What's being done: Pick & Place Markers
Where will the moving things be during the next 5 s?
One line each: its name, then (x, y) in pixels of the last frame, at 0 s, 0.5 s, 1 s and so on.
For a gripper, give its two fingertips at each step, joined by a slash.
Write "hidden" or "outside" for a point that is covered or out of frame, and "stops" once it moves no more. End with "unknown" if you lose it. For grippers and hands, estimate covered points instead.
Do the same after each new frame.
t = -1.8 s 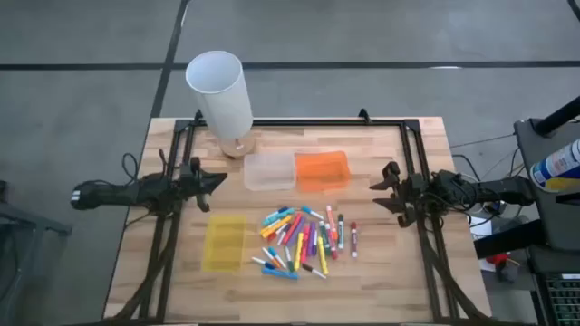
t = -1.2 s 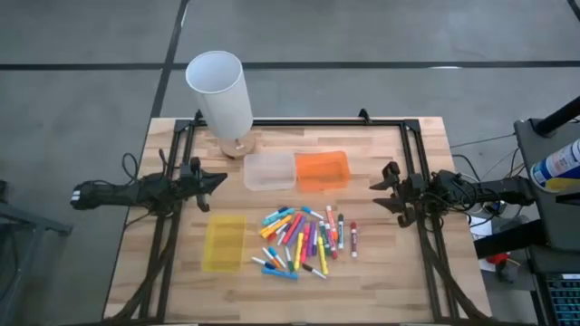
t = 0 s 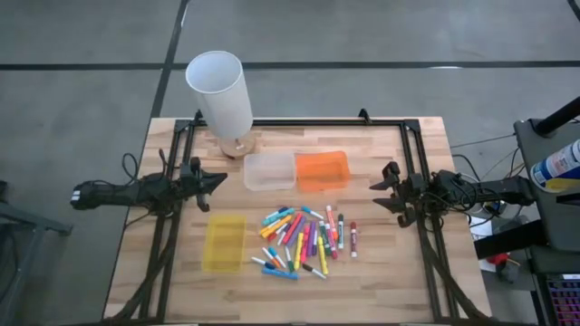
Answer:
robot's left gripper: (227, 178)/(227, 178) (227, 178)/(227, 178) (227, 178)/(227, 178) (227, 178)/(227, 178) (220, 168)/(220, 168) (216, 162)/(216, 162) (213, 160)/(213, 160) (214, 163)/(214, 163) stops
robot's right gripper: (372, 200)/(369, 189) (372, 200)/(369, 189) (373, 188)/(369, 180) (375, 168)/(370, 170) (387, 157)/(379, 159) (350, 198)/(351, 200) (348, 232)/(355, 232) (349, 245)/(357, 243) (351, 246)/(357, 243) stops

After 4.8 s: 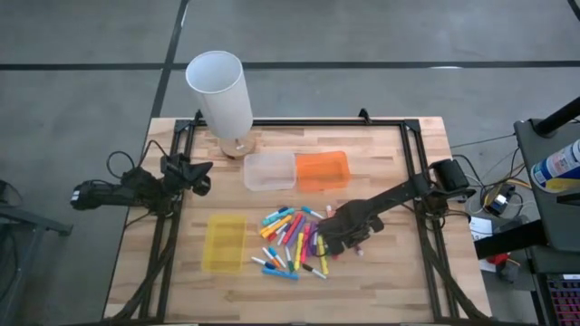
red dry-erase marker: (353, 239) hidden hidden hidden hidden hidden hidden (321, 165) stops
robot's right gripper: (353, 245)/(356, 244) (358, 237)/(361, 235) (346, 214)/(347, 212) (337, 169)/(338, 166) (329, 159)/(329, 156) (327, 166)/(326, 162) (328, 167)/(327, 161) (332, 183)/(336, 180) (333, 208)/(337, 206) (339, 225)/(343, 223) (336, 234)/(345, 231)

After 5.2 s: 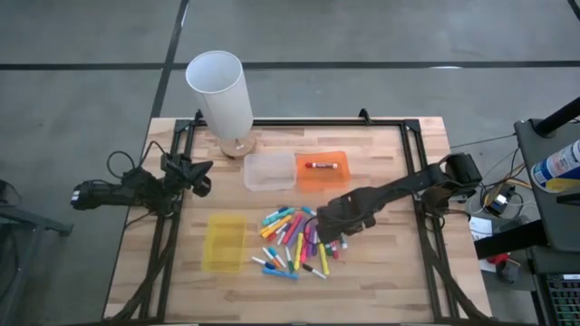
black dry-erase marker: (341, 231) (341, 231) (344, 230) (344, 223) hidden hidden hidden hidden (322, 174) (316, 182) (316, 182)
robot's right gripper: (334, 238)/(344, 234) (341, 241)/(349, 238) (347, 240)/(352, 238) (344, 236)/(347, 234) (338, 202)/(339, 200) (339, 166)/(340, 162) (332, 161)/(332, 158) (329, 165)/(330, 161) (324, 166)/(327, 160) (320, 172)/(324, 167) (311, 193)/(315, 191)

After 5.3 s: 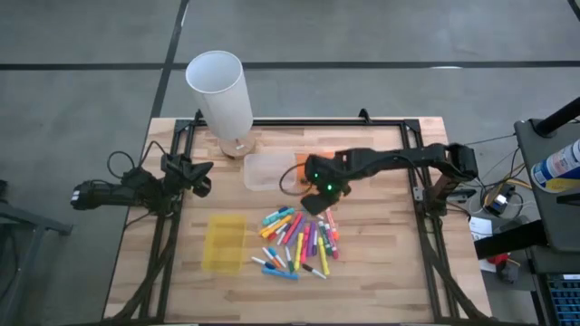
orange dry-erase marker: (332, 223) (332, 223) (332, 223) (332, 223) (335, 224) (339, 225) (338, 219) (333, 206) (333, 181) (331, 171) (328, 172)
robot's right gripper: (313, 214)/(317, 211) (323, 212)/(329, 210) (327, 216)/(333, 214) (325, 217)/(332, 215) (332, 221)/(338, 219) (334, 222)/(337, 221) (334, 216)/(337, 214) (325, 201)/(327, 198) (327, 180)/(329, 177) (320, 164)/(320, 161) (320, 168)/(320, 163)

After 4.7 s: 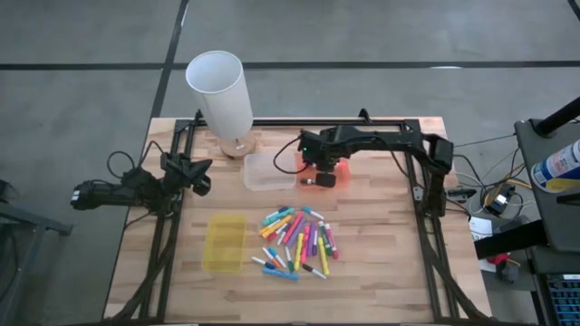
pink dry-erase marker: (331, 241) (331, 241) (331, 241) (331, 241) (331, 241) (331, 241) (331, 240) (331, 233) (331, 220) (330, 198) (330, 176)
robot's left gripper: (214, 163)/(214, 163) (214, 161)/(214, 161) (214, 162)/(214, 162) (215, 168)/(215, 168) (215, 175)/(215, 175) stops
robot's right gripper: (321, 166)/(321, 163) (319, 169)/(320, 162) (321, 186)/(326, 183) (314, 216)/(319, 214) (318, 233)/(323, 231) (325, 239)/(330, 237) (327, 240)/(332, 237) (329, 244)/(332, 242) (323, 213)/(325, 212) (323, 177)/(326, 176) (321, 166)/(324, 164)

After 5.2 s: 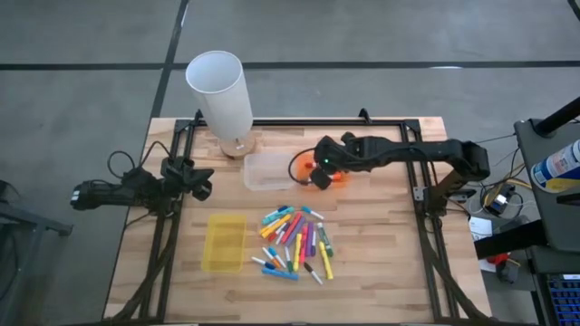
robot's left gripper: (215, 173)/(215, 173) (215, 173)/(215, 173) (215, 173)/(215, 173) (215, 172)/(215, 172) (207, 167)/(207, 167) (204, 154)/(204, 154) (206, 151)/(206, 151) (213, 158)/(213, 158) (214, 163)/(214, 163) stops
robot's right gripper: (321, 162)/(324, 159) (321, 170)/(321, 166) (323, 167)/(323, 160) (313, 163)/(318, 154) (295, 182)/(302, 175) (312, 211)/(317, 204) (317, 219)/(322, 213) (319, 242)/(328, 235) stops

